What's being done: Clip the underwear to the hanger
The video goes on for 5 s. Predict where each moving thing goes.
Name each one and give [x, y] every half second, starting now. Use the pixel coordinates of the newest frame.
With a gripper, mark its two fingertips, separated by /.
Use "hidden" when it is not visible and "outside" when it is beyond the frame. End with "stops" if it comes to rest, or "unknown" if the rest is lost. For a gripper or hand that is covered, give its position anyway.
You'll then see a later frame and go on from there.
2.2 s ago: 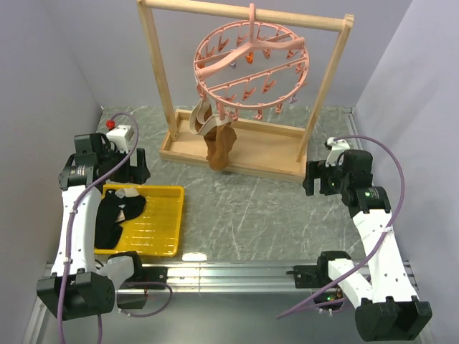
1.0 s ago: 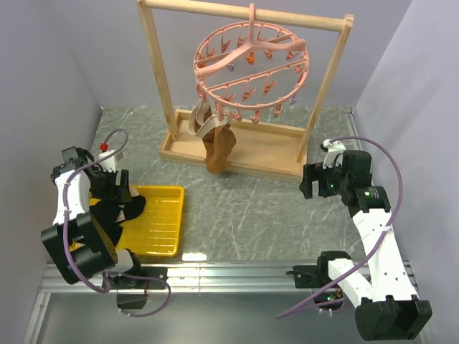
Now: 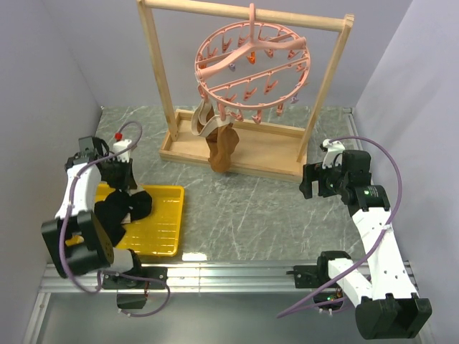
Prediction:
black underwear with beige waistband: [130, 203] [181, 189] [217, 204] [232, 230] [236, 231] [236, 231] [233, 222] [227, 217] [224, 231] [222, 240] [221, 240]
robot's left gripper: [136, 187]/[136, 187] [175, 160]/[175, 160] [215, 192]/[215, 192] [267, 229]/[267, 229] [234, 186]/[244, 199] [232, 198]/[238, 207] [232, 201]/[232, 201] [223, 197]/[223, 197] [211, 230]/[211, 230] [191, 247]/[191, 247] [190, 244]/[190, 244]
robot's right gripper: [301, 187]/[324, 182] [298, 187]/[320, 182] [298, 186]/[320, 178] [323, 196]/[346, 191] [318, 202]/[334, 199] [296, 212]/[307, 207] [293, 215]/[303, 211] [282, 197]/[292, 193] [271, 190]/[279, 187] [251, 206]/[257, 202] [231, 212]/[235, 211]

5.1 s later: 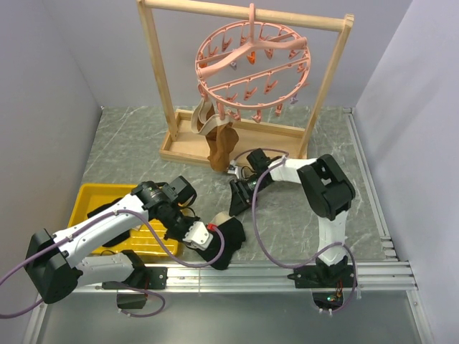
black underwear with beige waistband: [221, 240] [217, 241] [226, 218] [239, 208] [244, 226] stops
robot's left gripper: [190, 244]/[190, 244] [193, 242]/[193, 242] [194, 197]/[194, 197] [199, 201]/[199, 201] [213, 210]/[213, 210] [216, 198]/[218, 200] [211, 196]/[219, 203] [207, 154]/[218, 166] [218, 116]/[228, 121] [222, 114]/[231, 117] [226, 110]/[234, 112]
robot's right gripper: [230, 214]/[234, 214] [226, 218]/[226, 218] [259, 183]/[259, 183] [280, 195]/[280, 195] [277, 198]/[277, 198] [278, 200]/[286, 200] [265, 199]/[271, 198] [277, 172]/[285, 170] [268, 148]/[281, 139] [252, 133]/[259, 128] [239, 130]/[246, 124]

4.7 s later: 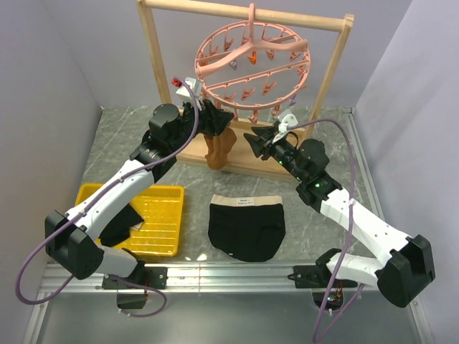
pink round clip hanger: [253, 66] [252, 66] [252, 66] [248, 67] [245, 66] [244, 65] [242, 65] [241, 64] [243, 64] [251, 64] [250, 65]
robot's right gripper: [244, 133]/[251, 127] [236, 129]/[244, 122] [232, 129]/[243, 120] [226, 122]/[237, 111] [229, 116]/[231, 114] [228, 117]/[230, 114] [227, 118]/[230, 116] [226, 119]/[229, 116] [226, 119]/[228, 117] [220, 128]/[230, 117] [227, 167]/[232, 158]

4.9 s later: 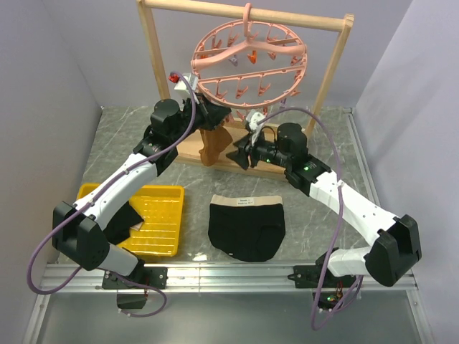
black underwear with beige waistband: [247, 227] [247, 227] [247, 227] [247, 227] [247, 227] [247, 227] [247, 227] [246, 228] [246, 229] [248, 230] [243, 211]
robot's right gripper: [226, 155]/[233, 144] [226, 198]/[230, 192] [223, 205]/[227, 197] [222, 206]/[230, 194] [223, 209]/[230, 198] [224, 204]/[231, 194] [223, 204]/[227, 197] [226, 208]/[232, 197] [227, 209]/[232, 200] [232, 208]/[232, 208] [233, 182]/[233, 182]

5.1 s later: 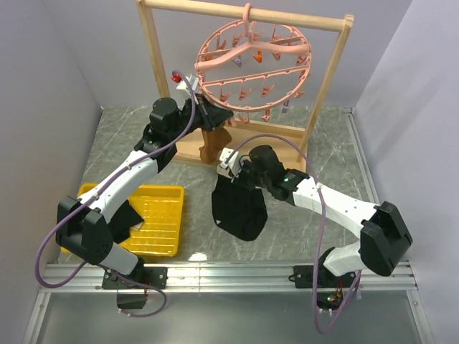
black underwear with beige waistband: [240, 203] [242, 186] [241, 172] [244, 167] [245, 165] [246, 164] [246, 159] [247, 158] [244, 157] [232, 153] [218, 145]
brown underwear with beige waistband: [211, 129] [209, 131] [209, 132] [209, 131] [208, 131] [210, 130] [209, 130] [212, 130] [212, 130] [206, 126] [202, 116]
robot's left gripper: [231, 113]/[232, 113] [233, 116]/[234, 116] [234, 117]/[234, 117] [232, 117]/[233, 117] [232, 116]/[232, 116] [232, 116]/[232, 116] [233, 117]/[233, 117] [230, 116]/[235, 119] [222, 123]/[233, 127] [209, 118]/[220, 121] [205, 120]/[216, 121]
robot's right gripper: [235, 176]/[235, 176] [239, 163]/[239, 163] [238, 147]/[238, 147] [243, 144]/[243, 144] [245, 142]/[245, 142] [246, 140]/[246, 140] [246, 133]/[246, 133] [247, 130]/[247, 130] [247, 130]/[247, 130] [232, 150]/[237, 135] [251, 154]/[260, 141]

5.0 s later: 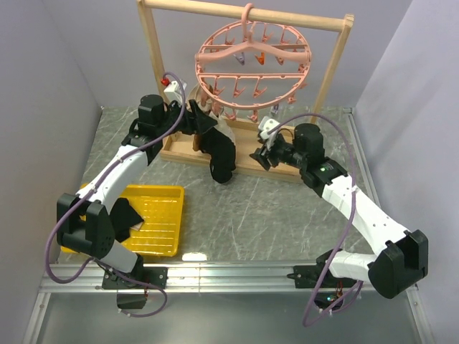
black underwear with beige waistband: [218, 145] [209, 139] [208, 139] [214, 144] [220, 146] [224, 147] [225, 146] [227, 147] [227, 147] [226, 146] [224, 145]
brown underwear with beige waistband: [202, 117] [204, 106] [203, 107] [201, 116] [202, 122] [204, 125] stops
robot's left gripper: [205, 120]/[216, 122] [197, 110]/[209, 110] [191, 109]/[203, 110] [189, 114]/[200, 117] [216, 142]/[224, 155] [247, 133]/[258, 149] [259, 109]/[274, 124] [266, 111]/[275, 119] [268, 114]/[270, 116] [267, 119]/[269, 122] [265, 123]/[267, 125]
robot's right gripper: [250, 154]/[258, 141] [256, 156]/[265, 144] [255, 158]/[264, 147] [256, 155]/[265, 145] [263, 140]/[270, 134] [267, 125]/[274, 120] [279, 106]/[287, 102] [278, 108]/[285, 105] [272, 116]/[280, 110] [264, 120]/[272, 111] [262, 123]/[270, 112]

